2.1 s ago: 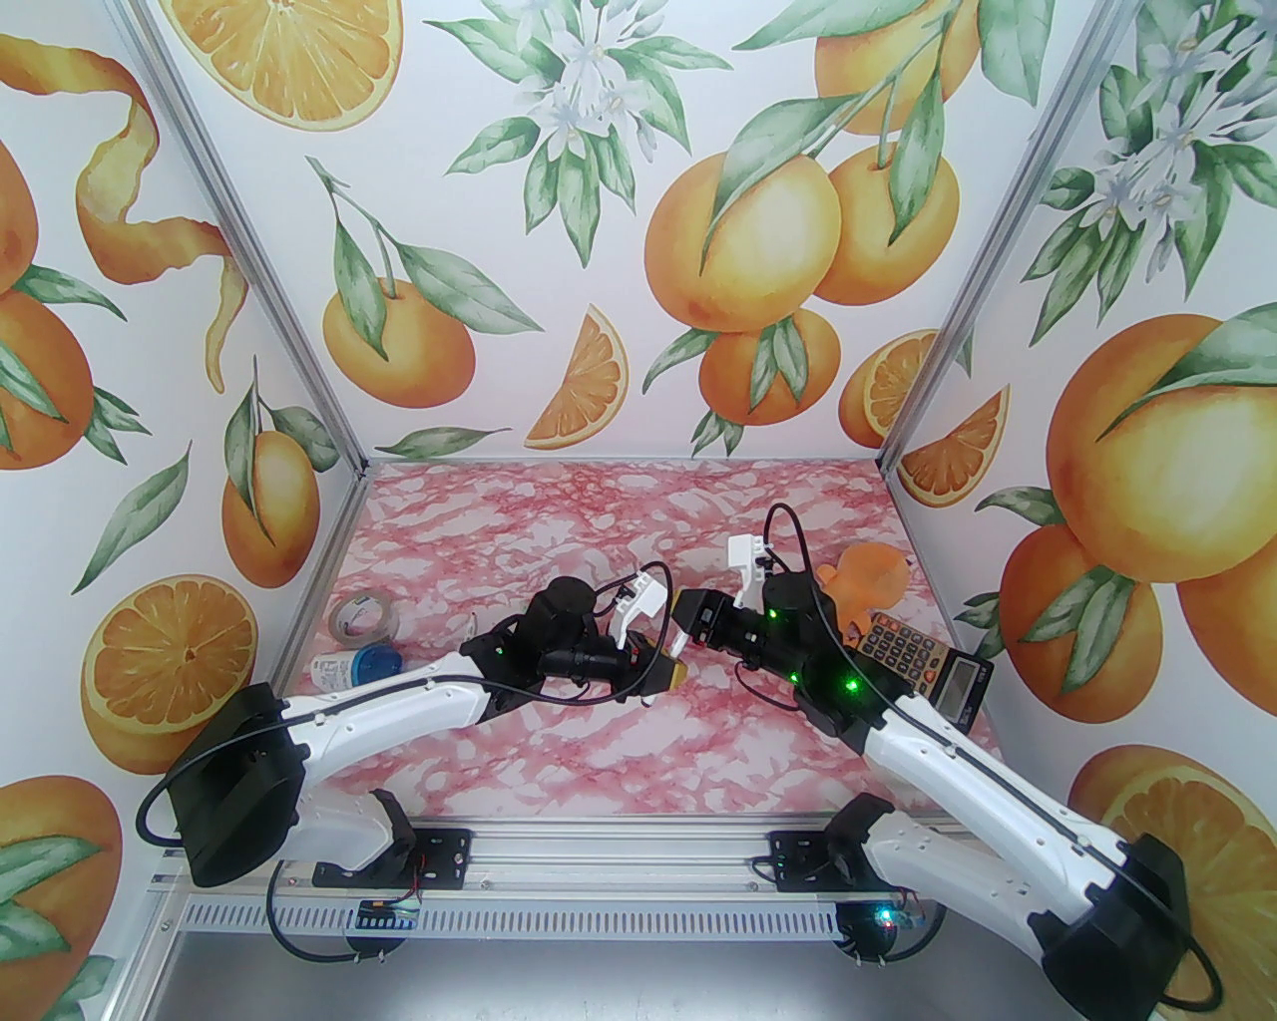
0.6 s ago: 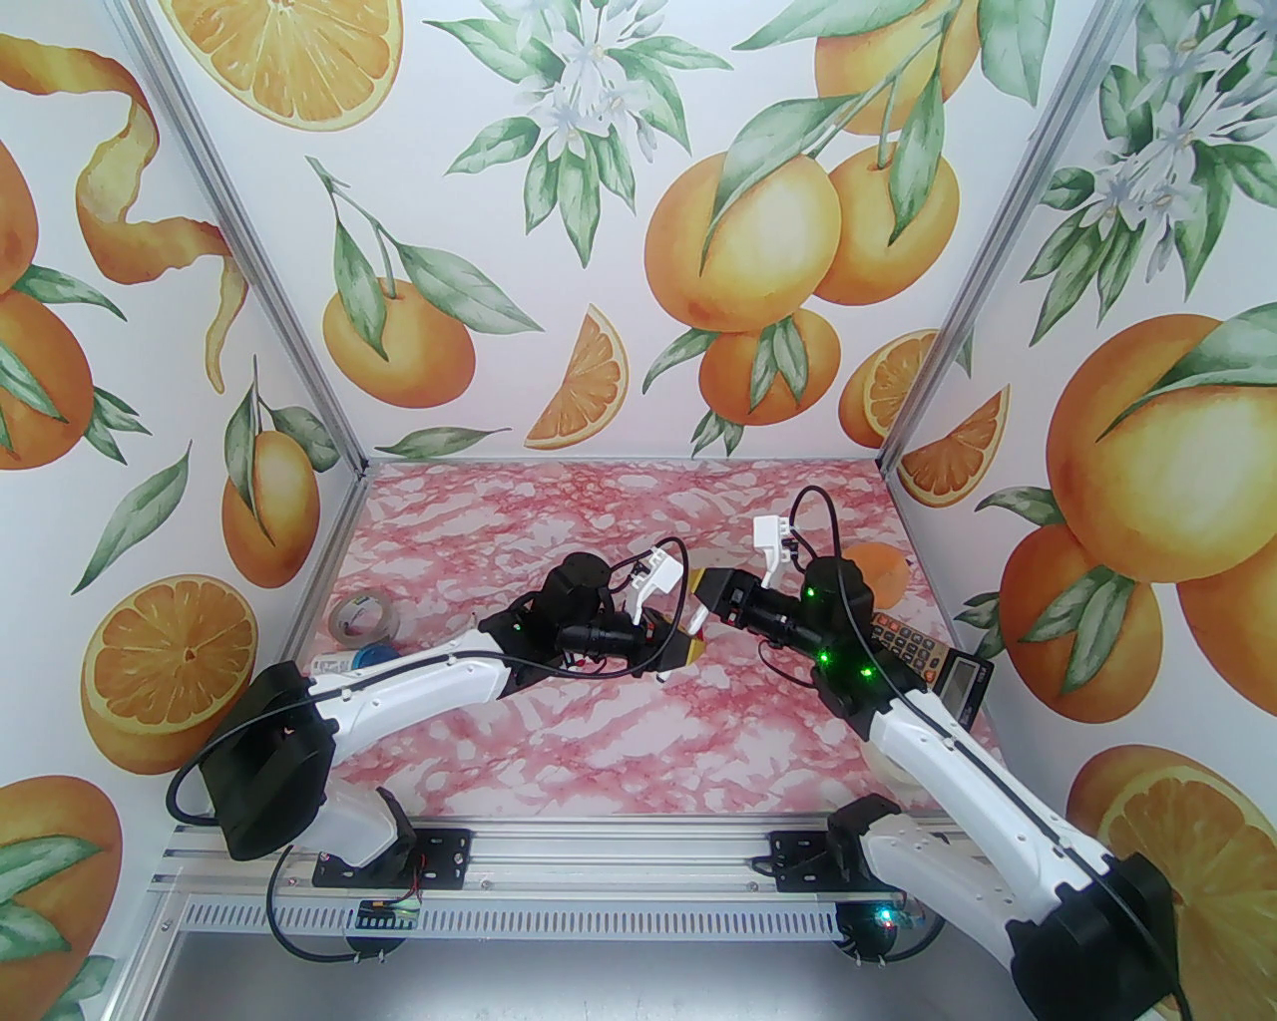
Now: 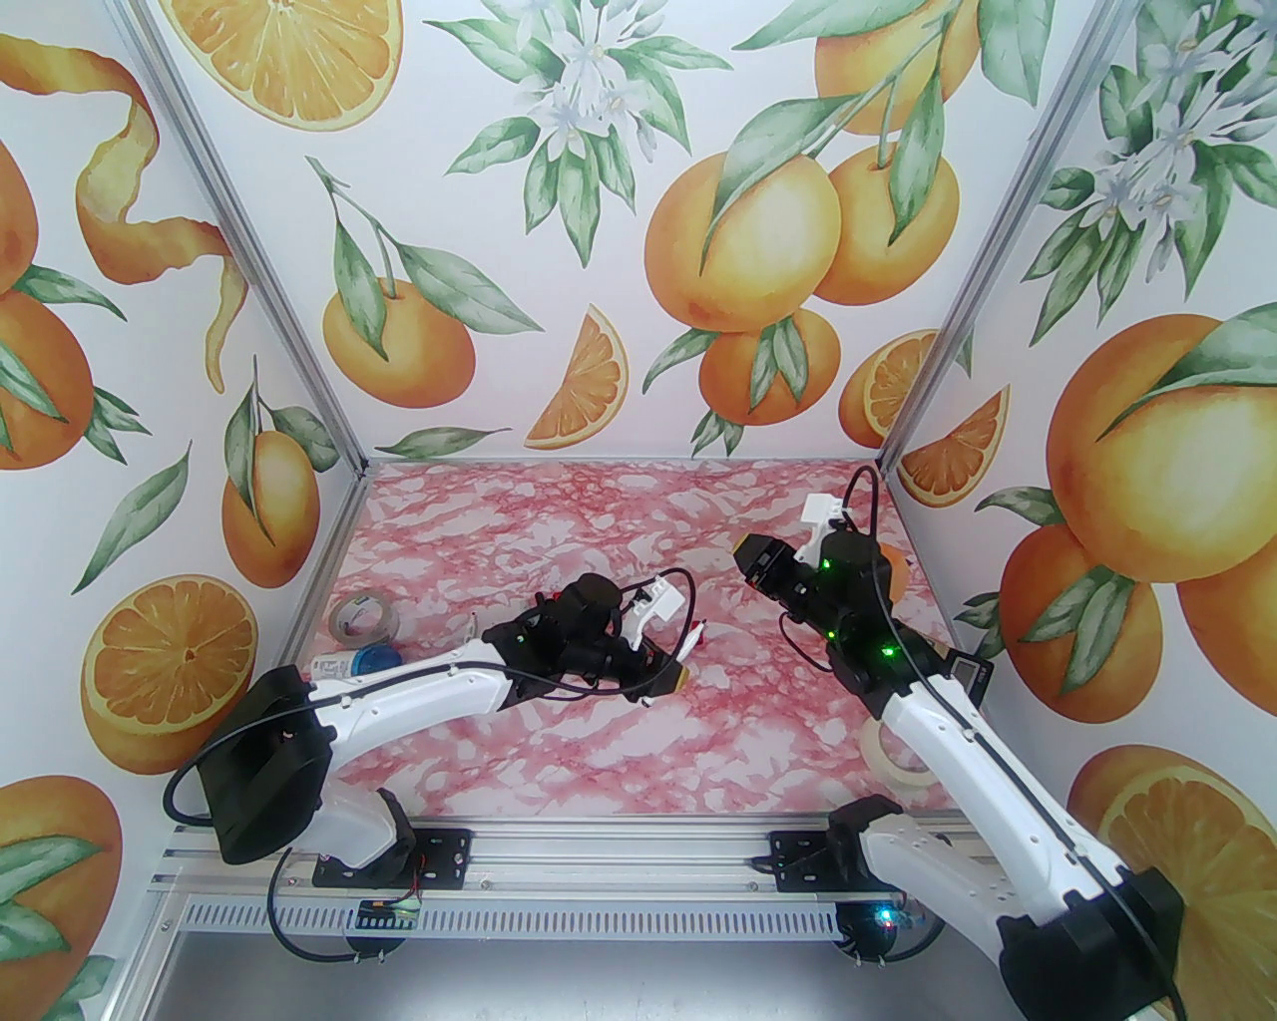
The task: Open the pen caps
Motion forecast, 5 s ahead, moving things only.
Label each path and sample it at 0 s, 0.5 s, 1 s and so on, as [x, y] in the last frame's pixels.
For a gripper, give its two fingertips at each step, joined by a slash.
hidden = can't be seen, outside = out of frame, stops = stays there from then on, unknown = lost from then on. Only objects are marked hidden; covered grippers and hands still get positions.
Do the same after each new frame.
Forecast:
pale pink pen: [672, 664] [653, 645] [640, 633] [638, 632] [635, 633] [632, 635] [630, 637] [628, 640] [626, 642] [621, 643] [596, 646]
left gripper: [688, 680]/[682, 676] [667, 663]/[661, 661] [654, 655]/[648, 652] [651, 652]/[645, 650] [647, 654]/[641, 652] [644, 657]/[638, 655] [642, 660]/[636, 658] [640, 664]/[634, 662] [638, 666]/[632, 664] [634, 666]/[628, 664] [611, 668]/[605, 666]
right gripper: [734, 548]/[738, 556] [731, 589]/[736, 596] [722, 612]/[729, 616] [713, 617]/[721, 620] [704, 621]/[712, 623] [702, 624]/[710, 626] stops

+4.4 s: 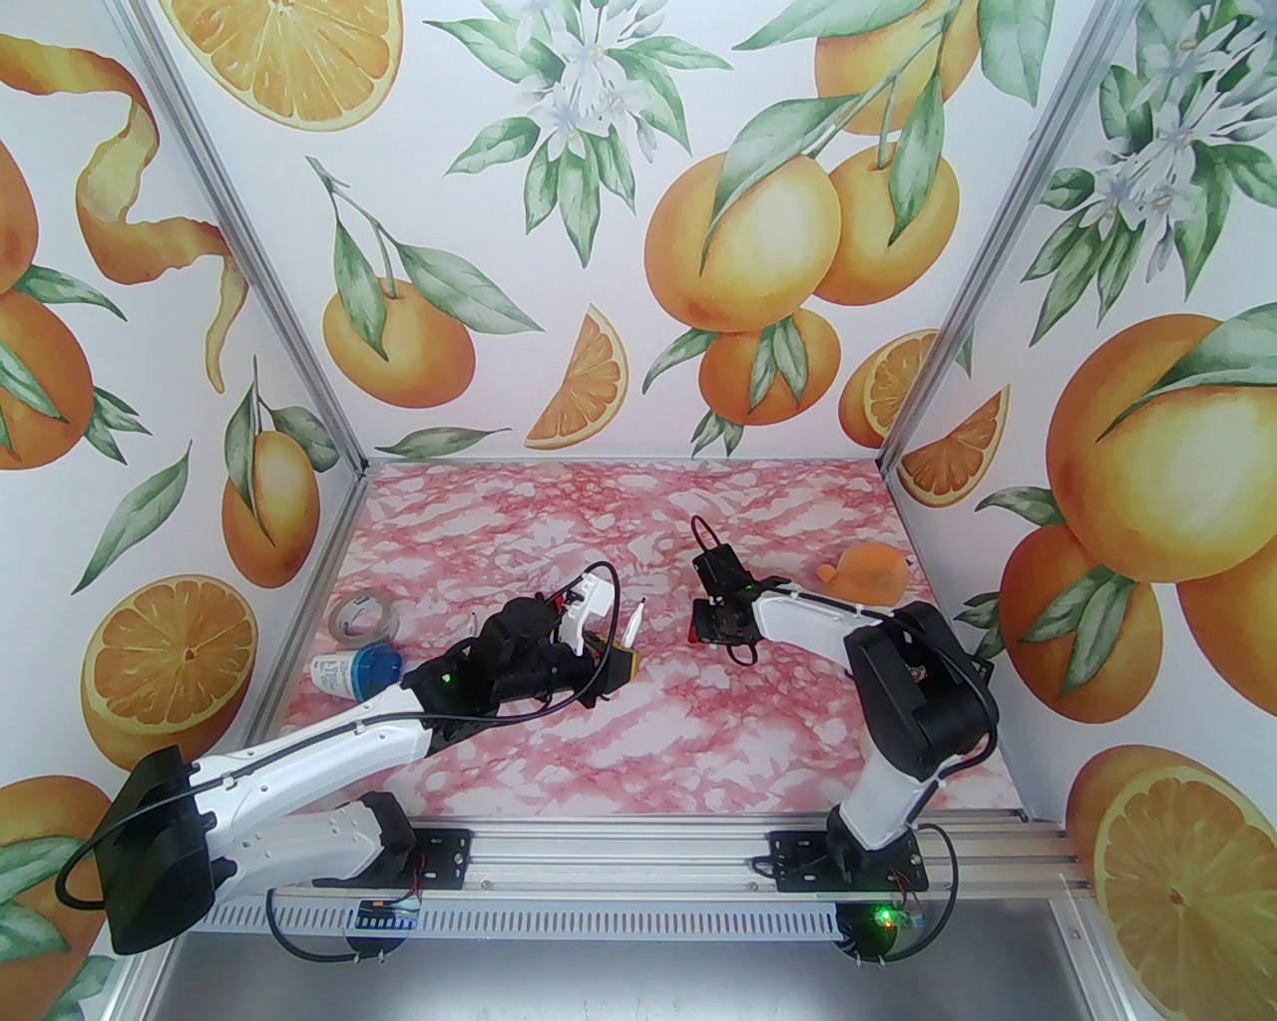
pale pink pen: [626, 642] [601, 646] [576, 649] [520, 650] [493, 650] stops
left gripper: [638, 666]/[632, 664] [616, 668]/[610, 666] [593, 670]/[587, 668] [534, 671]/[527, 666] [504, 668]/[495, 663] [496, 666]/[486, 662] [494, 666]/[484, 662] [495, 666]/[481, 661] [510, 660]/[490, 655] [532, 651]/[512, 648] [540, 652]/[520, 649]
right gripper: [694, 632]/[712, 634] [699, 629]/[712, 634] [703, 627]/[712, 634] [686, 640]/[693, 648] [675, 649]/[681, 657] stops

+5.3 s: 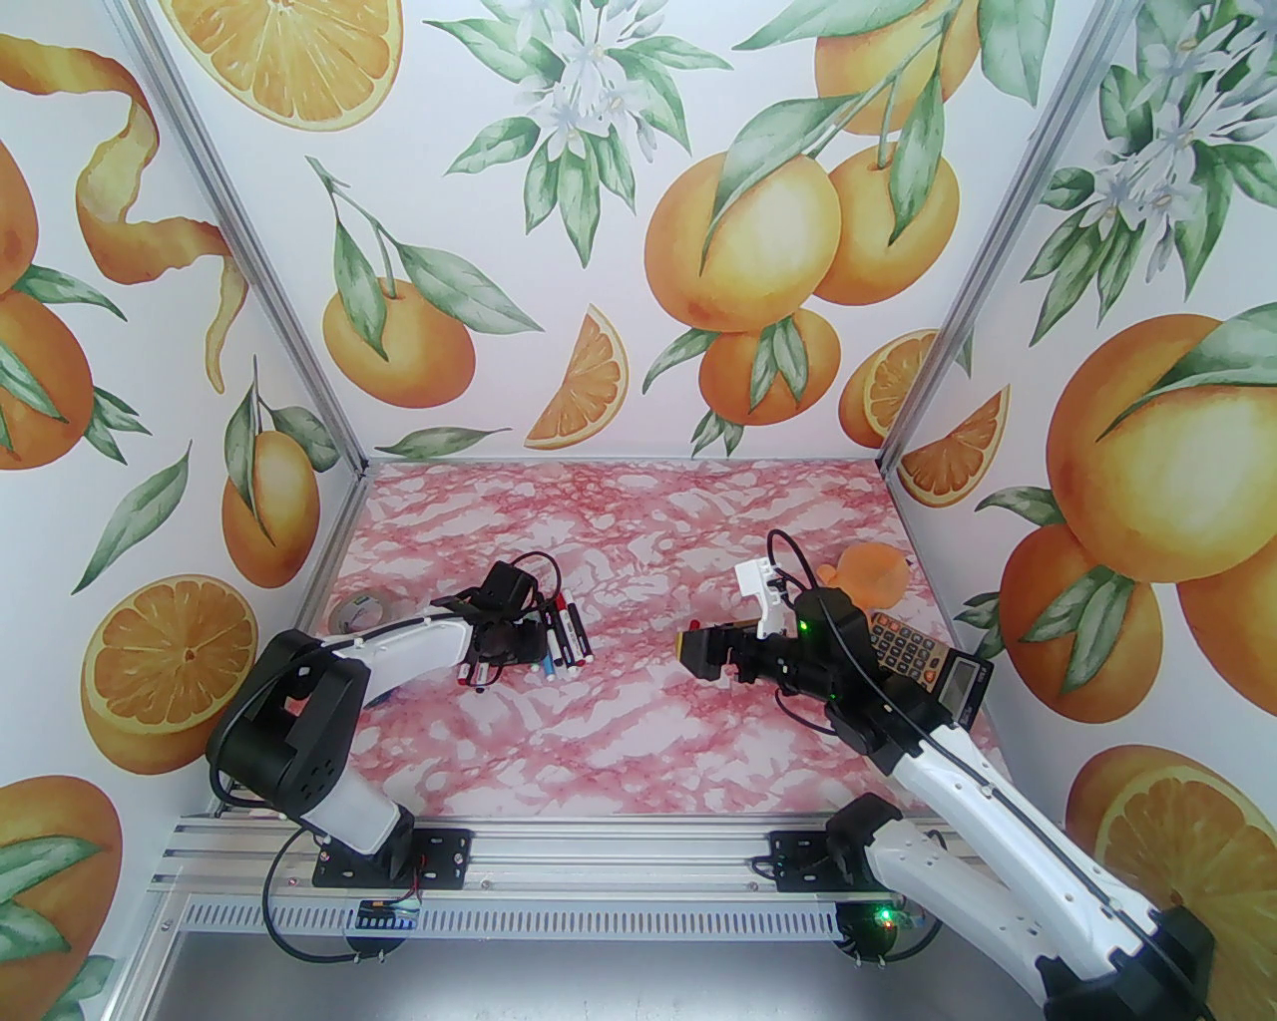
green highlighter: [531, 638] [521, 638] [519, 638] hidden [623, 640] [632, 641] [649, 641] [665, 642] [669, 641] stops
clear highlighter cap: hidden hidden hidden hidden [635, 606] [644, 607] [661, 607] [677, 608] stops
left gripper: [541, 654]/[521, 650] [533, 654]/[511, 650] [525, 650]/[515, 648] [531, 632]/[523, 630] [595, 651]/[588, 649] [630, 658]/[624, 656] [647, 657]/[641, 655] [663, 656]/[657, 654] [670, 653]/[661, 655] [674, 650]/[663, 656] [680, 654]/[670, 658]
right gripper: [676, 646]/[682, 654] [674, 644]/[680, 652] [674, 644]/[680, 652] [674, 638]/[680, 646] [662, 607]/[668, 618] [657, 594]/[663, 606] [657, 593]/[664, 606] [657, 592]/[664, 606] [658, 593]/[665, 604] stops

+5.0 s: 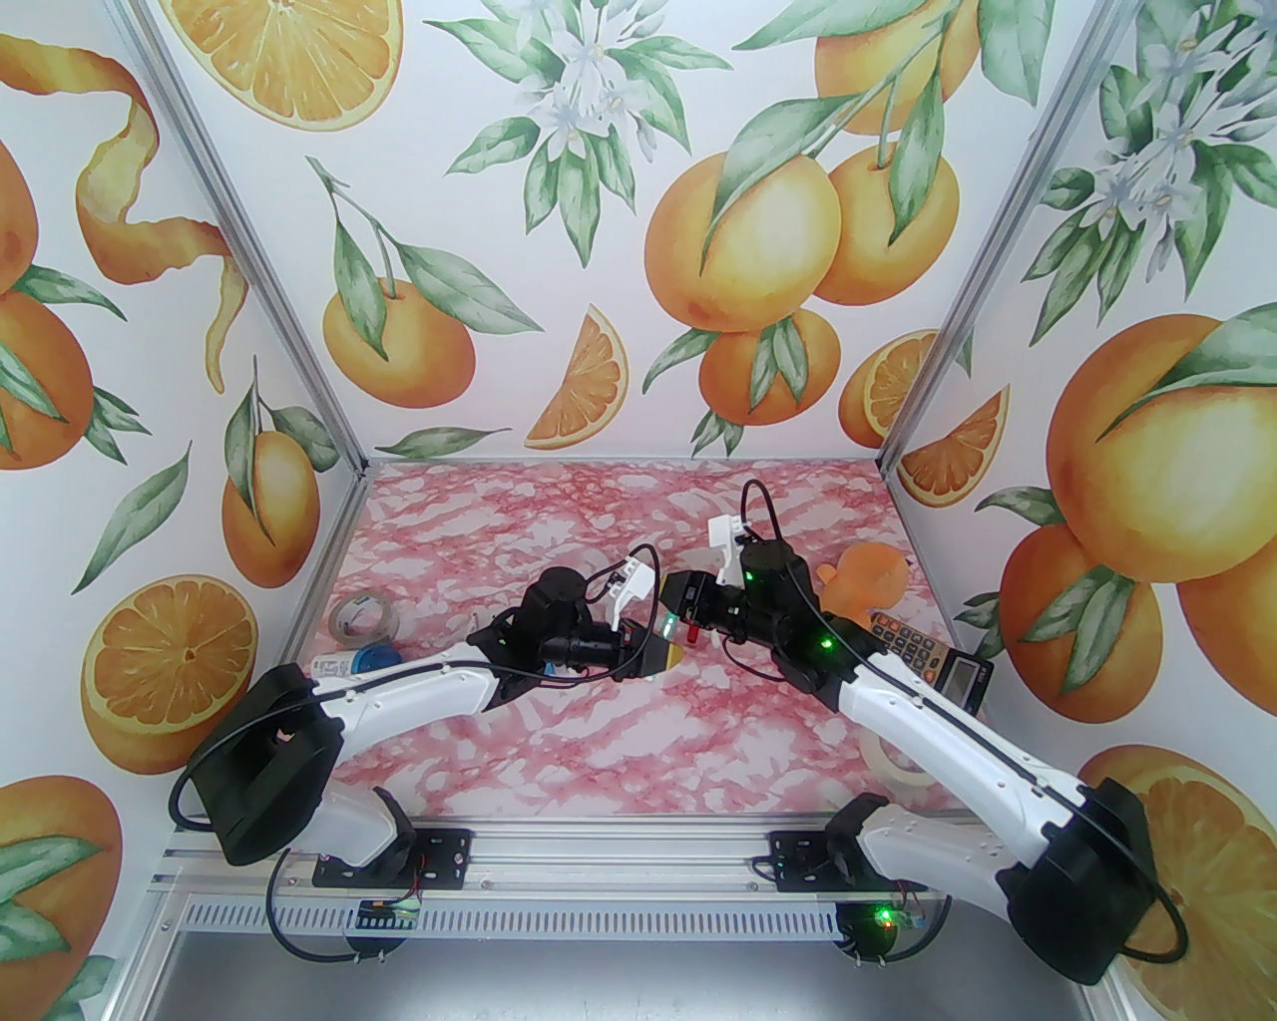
green highlighter: [668, 632] [670, 635] [670, 642] [667, 649] [647, 645] [628, 641] [617, 638] [618, 640] [619, 640] [619, 640] [597, 646]
clear highlighter cap: [680, 602] [682, 605] hidden hidden hidden hidden [714, 633] stops
left gripper: [680, 654]/[670, 658] [682, 660]/[675, 659] [683, 669]/[677, 666] [680, 677]/[674, 673] [660, 673]/[654, 670] [640, 669]/[634, 666] [629, 666]/[623, 664] [632, 668]/[626, 666] [632, 668]/[626, 666] [632, 670]/[626, 668] [611, 672]/[605, 670]
right gripper: [663, 588]/[668, 596] [665, 594]/[671, 602] [674, 583]/[680, 591] [686, 569]/[692, 576] [696, 591]/[703, 596] [706, 613]/[714, 616] [712, 627]/[720, 629] [711, 628]/[719, 630] [710, 630]/[718, 632] [709, 629]/[723, 632] [714, 618]/[728, 624]

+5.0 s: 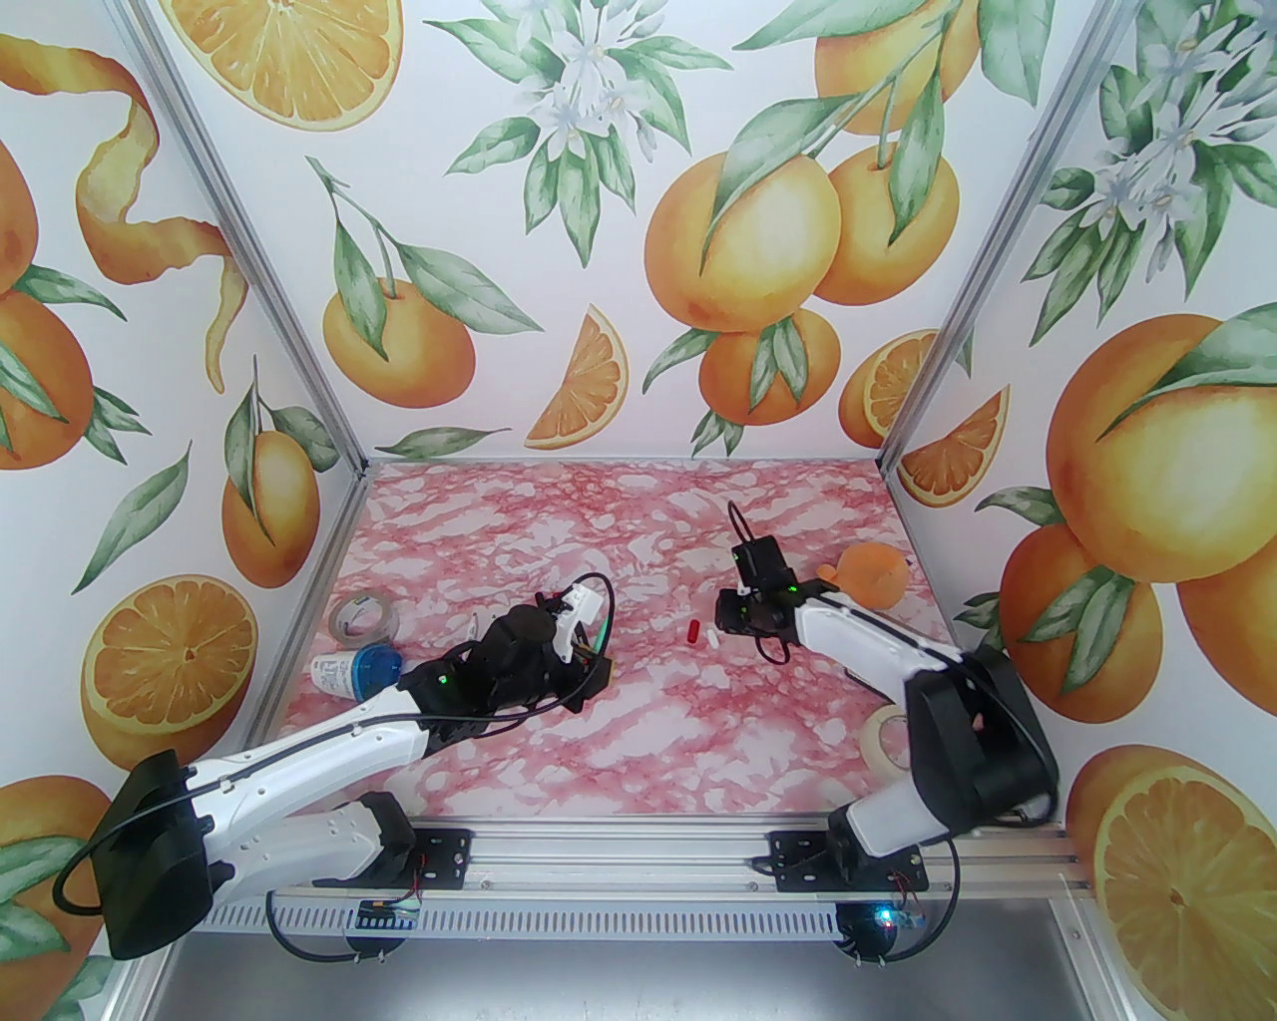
green highlighter: [597, 646] [543, 644] [511, 650] stops
left gripper: [611, 672]/[605, 670] [555, 668]/[549, 664] [519, 672]/[511, 666] [517, 672]/[507, 666] [513, 670]/[503, 666] [511, 672]/[501, 668] [515, 672]/[497, 666] [523, 662]/[503, 656] [545, 658]/[525, 654] stops
right gripper: [714, 618]/[728, 624] [694, 626]/[702, 634] [641, 666]/[646, 674] [595, 694]/[603, 702] [593, 692]/[601, 700] stops

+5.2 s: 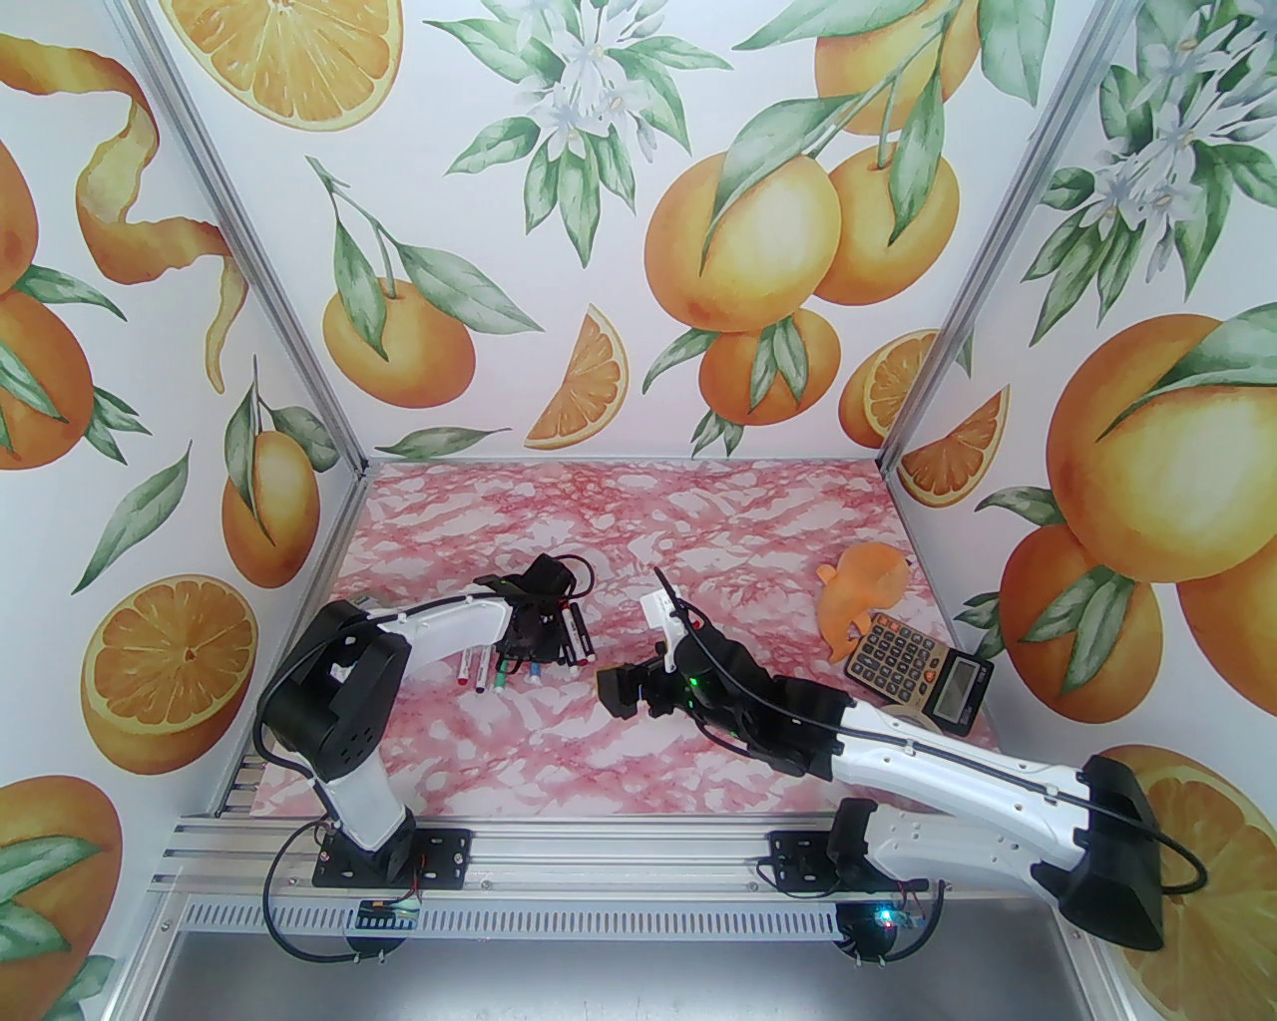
blue highlighter: [537, 644] [532, 640] [544, 631] [604, 639] [633, 652] [652, 662] [657, 665] [660, 666] [659, 661] stops
left gripper: [547, 658]/[529, 654] [539, 653]/[530, 650] [553, 640]/[546, 638] [610, 650]/[604, 648] [636, 661]/[630, 659] [654, 669]/[648, 667] [659, 672]/[653, 669] [664, 672]/[657, 674] [673, 667]/[665, 671] [676, 667]/[668, 671] [681, 666]/[674, 667]
right gripper: [597, 684]/[605, 692] [597, 682]/[605, 690] [607, 666]/[615, 675] [636, 634]/[642, 645] [641, 625]/[647, 637] [647, 620]/[653, 631] [653, 620]/[659, 629] [654, 620]/[660, 628] [656, 612]/[662, 620] [659, 613]/[665, 621] [666, 610]/[672, 618]

